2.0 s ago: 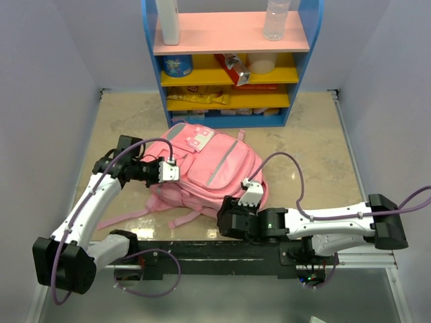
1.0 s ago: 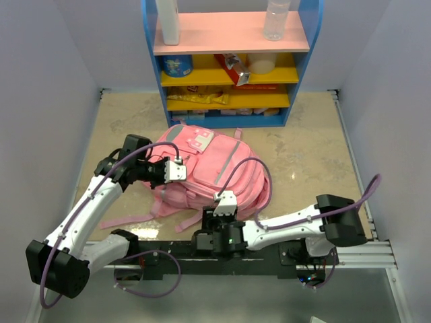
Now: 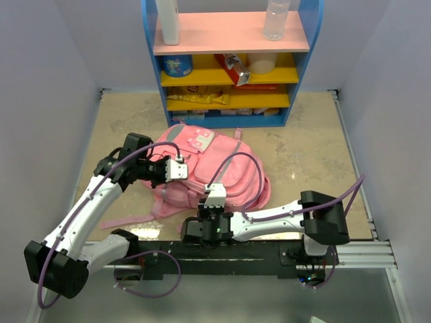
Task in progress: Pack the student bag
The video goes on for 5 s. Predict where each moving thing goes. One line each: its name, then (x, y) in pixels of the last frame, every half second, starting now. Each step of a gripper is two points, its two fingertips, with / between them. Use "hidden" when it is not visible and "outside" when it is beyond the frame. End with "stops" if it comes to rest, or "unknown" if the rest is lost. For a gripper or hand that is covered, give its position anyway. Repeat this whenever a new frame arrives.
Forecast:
pink backpack: (206, 170) (206, 170) (207, 171) (207, 171) (207, 171) (206, 171) (205, 171) (205, 171) (205, 171) (204, 172) (196, 169)
robot's left gripper: (179, 178)/(179, 178) (179, 178)/(179, 178) (178, 180)/(178, 180) (178, 179)/(178, 180) (178, 180)/(178, 180) (178, 180)/(178, 180) (177, 181)/(177, 181) (177, 181)/(177, 182) (177, 181)/(177, 181) (175, 180)/(175, 180) (165, 170)/(165, 171)
robot's right gripper: (205, 208)/(211, 208) (210, 208)/(210, 208) (222, 225)/(222, 225) (201, 217)/(215, 217) (205, 206)/(215, 206) (208, 205)/(210, 206) (207, 208)/(209, 208) (218, 217)/(220, 217) (242, 216)/(245, 216) (266, 203)/(266, 203) (232, 201)/(248, 201)

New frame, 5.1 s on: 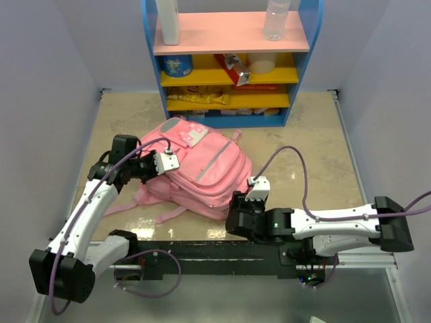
pink backpack: (195, 168) (193, 168) (193, 168) (192, 168) (190, 169) (188, 171) (186, 171) stops
robot's left gripper: (162, 169)/(162, 169) (161, 167)/(162, 168) (160, 168)/(161, 170) (160, 169)/(161, 171) (160, 169)/(161, 171) (153, 168)/(154, 169) (155, 152)/(159, 176) (182, 190)/(178, 206) (184, 194)/(183, 195) (178, 193)/(178, 194) (175, 182)/(175, 187)
robot's right gripper: (231, 201)/(247, 201) (218, 219)/(230, 214) (217, 217)/(226, 214) (221, 211)/(233, 208) (224, 210)/(224, 209) (211, 226)/(211, 225) (205, 232)/(205, 232) (206, 230)/(206, 230) (213, 227)/(213, 227) (232, 212)/(232, 212) (222, 217)/(228, 215)

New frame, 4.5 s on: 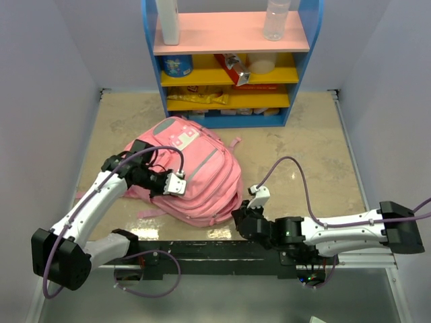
robot's left gripper: (178, 193)/(177, 194) (175, 181)/(174, 186) (179, 201)/(176, 209) (187, 212)/(182, 222) (196, 215)/(193, 222) (196, 210)/(196, 210) (194, 205)/(194, 205) (194, 204)/(194, 204) (193, 202)/(193, 202) (193, 201)/(193, 201) (197, 185)/(197, 185)
robot's right gripper: (233, 212)/(233, 212) (220, 219)/(227, 216) (206, 226)/(217, 220) (205, 224)/(213, 219) (209, 221)/(209, 220) (215, 218)/(215, 218) (218, 219)/(228, 215) (203, 222)/(216, 216) (210, 214)/(210, 214) (207, 219)/(214, 216) (203, 218)/(213, 215)

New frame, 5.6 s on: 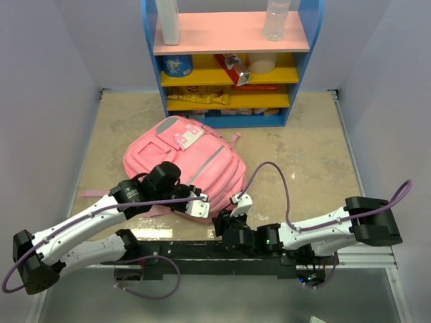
pink backpack: (185, 167) (185, 168) (185, 168) (185, 168) (185, 168) (185, 168) (185, 168) (184, 168) (183, 168) (175, 174) (167, 180)
robot's left gripper: (200, 197)/(198, 204) (201, 190)/(200, 200) (202, 182)/(201, 192) (199, 187)/(198, 192) (199, 186)/(199, 187) (197, 187)/(197, 187) (196, 187)/(196, 188) (196, 187)/(196, 187) (195, 190)/(195, 191) (186, 198)/(186, 198) (157, 207)/(157, 207)
robot's right gripper: (213, 218)/(223, 215) (215, 220)/(225, 217) (216, 220)/(226, 217) (215, 219)/(226, 216) (213, 215)/(223, 212) (210, 208)/(218, 206) (214, 208)/(214, 208) (221, 212)/(221, 212) (235, 199)/(236, 199) (241, 181)/(241, 181) (222, 189)/(223, 188)

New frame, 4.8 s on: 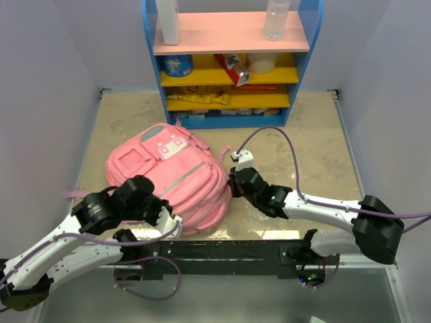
pink backpack: (169, 179) (163, 182) (166, 182) (167, 182) (168, 181) (178, 185) (191, 190) (179, 176) (172, 177) stops
robot's left gripper: (167, 204)/(167, 204) (164, 181)/(162, 209) (196, 176)/(194, 204) (205, 165)/(212, 190) (203, 179)/(203, 179) (205, 194)/(205, 195) (207, 210)/(206, 210) (200, 178)/(200, 179) (182, 184)/(182, 185) stops
robot's right gripper: (230, 181)/(230, 181) (217, 198)/(217, 198) (219, 200)/(219, 200) (221, 198)/(221, 198) (221, 198)/(222, 198) (231, 193)/(231, 193) (236, 193)/(236, 193) (229, 210)/(237, 206) (214, 212)/(225, 200) (204, 215)/(212, 204) (204, 213)/(208, 207)

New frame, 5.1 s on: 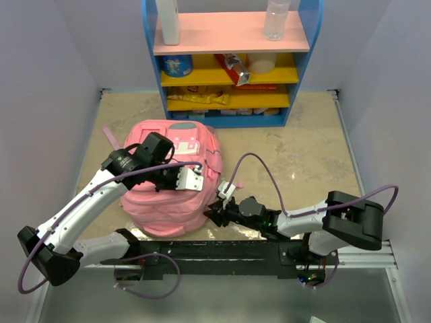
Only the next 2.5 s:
pink backpack: (172, 177) (172, 177) (172, 179) (175, 180) (183, 182) (208, 170)
robot's left gripper: (181, 184)/(181, 185) (181, 184)/(181, 184) (181, 185)/(181, 186) (180, 190)/(179, 191) (194, 192)/(194, 193) (226, 154)/(223, 181)
robot's right gripper: (204, 212)/(208, 206) (205, 209)/(205, 208) (214, 203)/(214, 203) (218, 186)/(218, 186) (218, 174)/(232, 169) (241, 159)/(262, 160)

